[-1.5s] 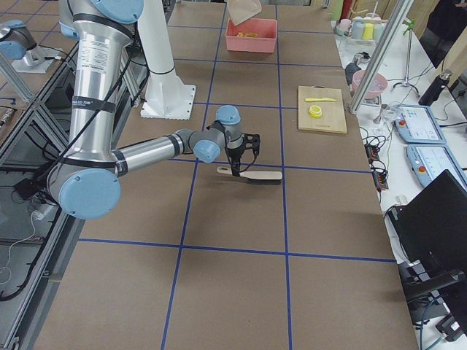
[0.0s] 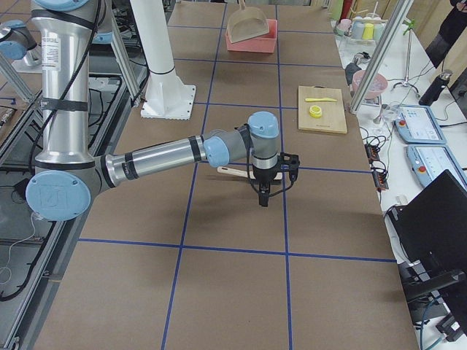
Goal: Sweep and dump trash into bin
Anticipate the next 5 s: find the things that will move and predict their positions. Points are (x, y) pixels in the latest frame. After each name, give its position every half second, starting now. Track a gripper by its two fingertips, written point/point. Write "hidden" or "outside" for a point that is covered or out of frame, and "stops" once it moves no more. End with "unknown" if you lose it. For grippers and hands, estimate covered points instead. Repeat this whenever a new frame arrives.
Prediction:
beige dustpan: (247, 23) (236, 53) (233, 69) (237, 74) (243, 76) (245, 78) (245, 80) stops
robot's left gripper: (243, 9)/(238, 10) (241, 37)/(236, 37) (239, 57)/(234, 56) (241, 60)/(236, 59) (247, 62)/(242, 62) (249, 65)/(244, 65) (249, 66)/(244, 66) (249, 67)/(244, 66) (248, 67)/(243, 67) (251, 67)/(240, 65) (259, 55)/(244, 55)
robot's right gripper: (267, 186)/(265, 206) (273, 192)/(269, 213) (277, 199)/(274, 220) (275, 205)/(276, 227) (273, 211)/(274, 234) (273, 208)/(273, 232) (265, 211)/(264, 236) (264, 214)/(264, 240) stops

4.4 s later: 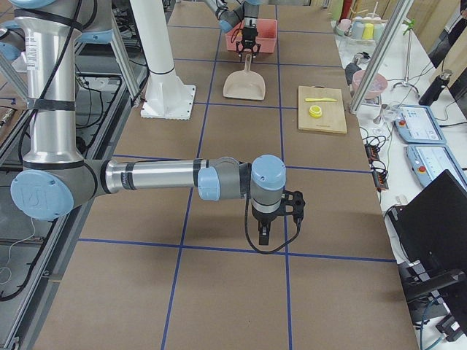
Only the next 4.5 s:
robot's left gripper: (250, 67)/(241, 66) (257, 57)/(243, 57) (266, 31)/(253, 35) (263, 6)/(257, 13) outside/(256, 5) outside/(254, 4) outside/(255, 2) stops

